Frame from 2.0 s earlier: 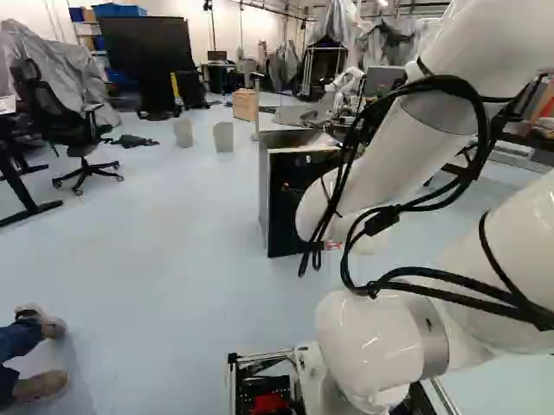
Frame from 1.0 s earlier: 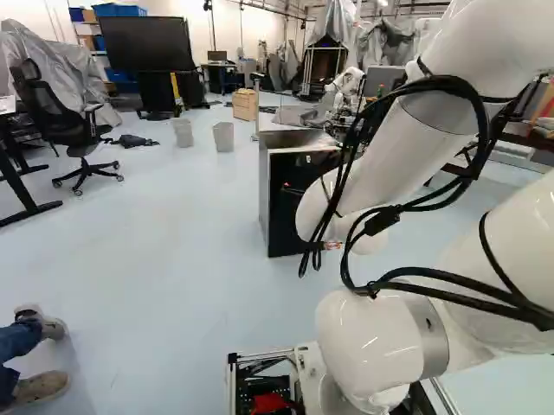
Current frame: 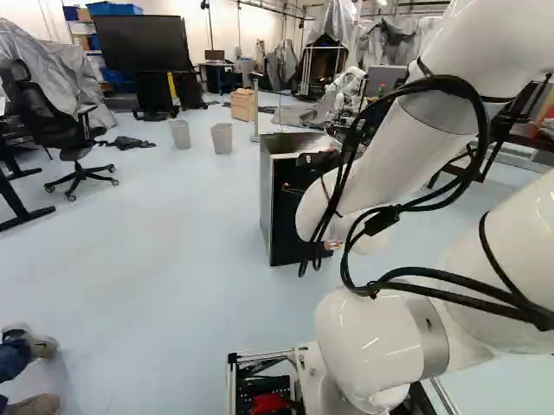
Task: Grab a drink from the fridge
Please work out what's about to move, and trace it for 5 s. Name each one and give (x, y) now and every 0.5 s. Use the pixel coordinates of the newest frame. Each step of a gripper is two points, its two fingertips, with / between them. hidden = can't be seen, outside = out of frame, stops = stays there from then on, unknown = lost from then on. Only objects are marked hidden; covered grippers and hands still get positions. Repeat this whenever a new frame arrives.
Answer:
black mini fridge door: (308, 211) (314, 214) (320, 218) (326, 220) stops
robot's right gripper: (286, 186)/(324, 185) (286, 186)/(324, 185) (286, 186)/(324, 185) (286, 186)/(324, 185) (286, 186)/(324, 185) (283, 178)/(320, 178) (278, 170)/(315, 173) (273, 166)/(309, 171) (269, 172)/(304, 179) (267, 177)/(300, 185) (273, 178)/(304, 188)

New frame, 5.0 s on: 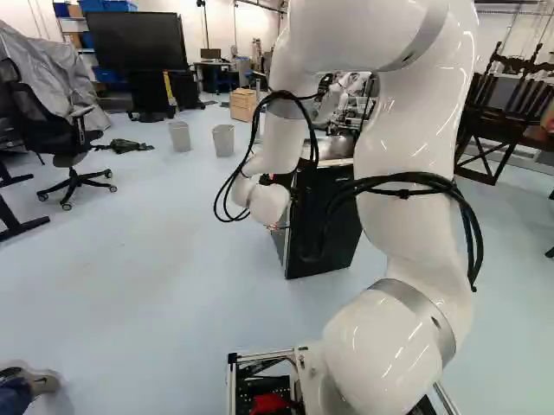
robot's right gripper: (273, 178)/(304, 188) (283, 182)/(313, 194) (288, 184)/(316, 198) (284, 181)/(311, 195) (283, 178)/(309, 192) (286, 176)/(312, 191) (289, 175)/(314, 190) (291, 174)/(317, 189) stops

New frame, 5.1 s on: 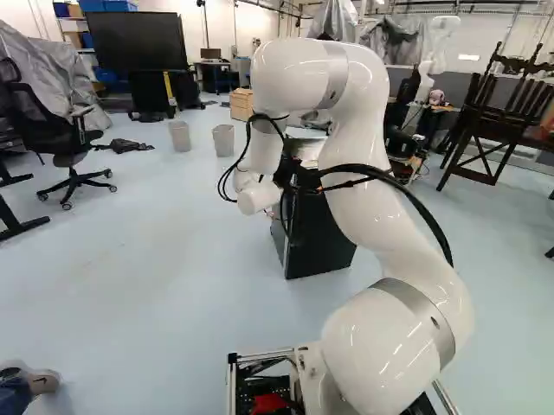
black mini fridge door: (329, 221) (331, 224) (332, 226) (336, 230) (340, 235) (342, 237) (342, 237) (345, 238) (355, 241) (366, 243) (375, 244)
robot's right gripper: (295, 172)/(320, 188) (298, 173)/(322, 189) (301, 175)/(327, 191) (305, 179)/(332, 195) (310, 184)/(339, 200) (318, 189)/(348, 205) (328, 194)/(360, 210) (341, 197)/(375, 215) (357, 201)/(392, 221) (375, 204)/(410, 226) (394, 208)/(430, 233)

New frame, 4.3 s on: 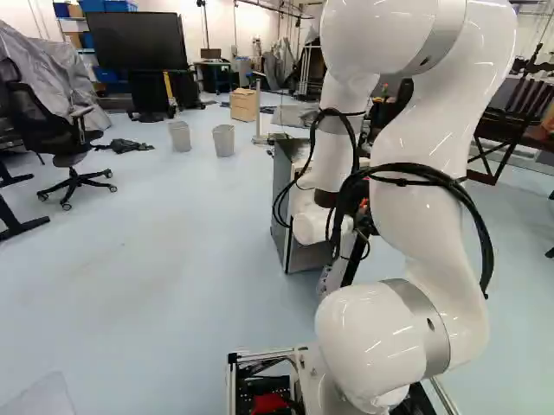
black mini fridge door: (362, 243) (371, 244) (380, 244) (390, 245) (399, 243) (406, 241) stops
robot's right gripper: (367, 203)/(403, 224) (386, 206)/(422, 230) (405, 210)/(441, 237) (424, 211)/(457, 240) (441, 211)/(471, 242) (457, 211)/(485, 243) (473, 211)/(498, 244) (467, 208)/(496, 240) (448, 206)/(484, 234) (428, 206)/(467, 230) (407, 208)/(447, 228)

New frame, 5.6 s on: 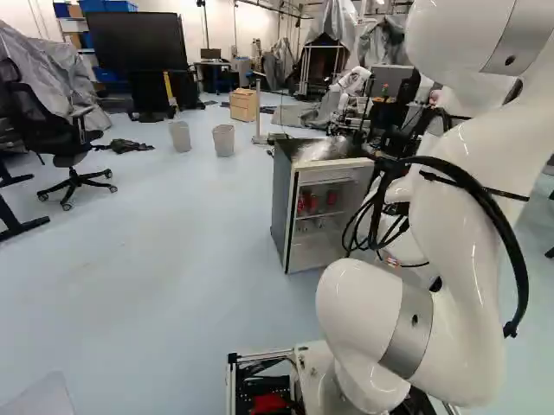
robot's right gripper: (379, 208)/(418, 222) (356, 206)/(393, 214) (334, 208)/(366, 210) (325, 209)/(354, 209) (320, 209)/(346, 208) (314, 210)/(339, 208) (310, 210)/(334, 207) (308, 206)/(330, 202) (305, 203)/(327, 198) stops

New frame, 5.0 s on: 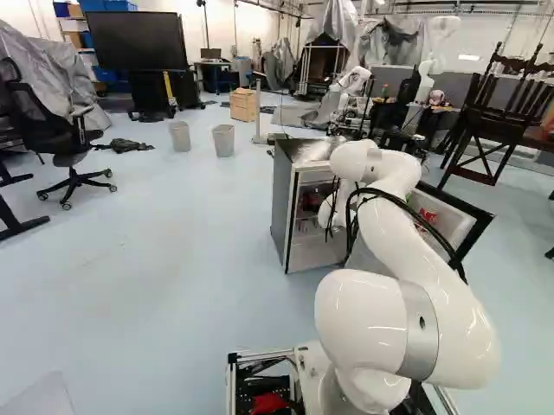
red soda can: (313, 203) (313, 203) (313, 204) (315, 205) (316, 207) (318, 209) (321, 210) (323, 211) (325, 208) (328, 204) (330, 200)
robot's right gripper: (303, 203)/(324, 198) (304, 201)/(320, 197) (308, 200)/(315, 198) (308, 203)/(316, 201) (310, 206)/(317, 204) (312, 206)/(320, 205) (314, 207)/(322, 205) (316, 207)/(325, 206) (319, 208)/(329, 207) (322, 203)/(332, 202) (323, 196)/(333, 195)

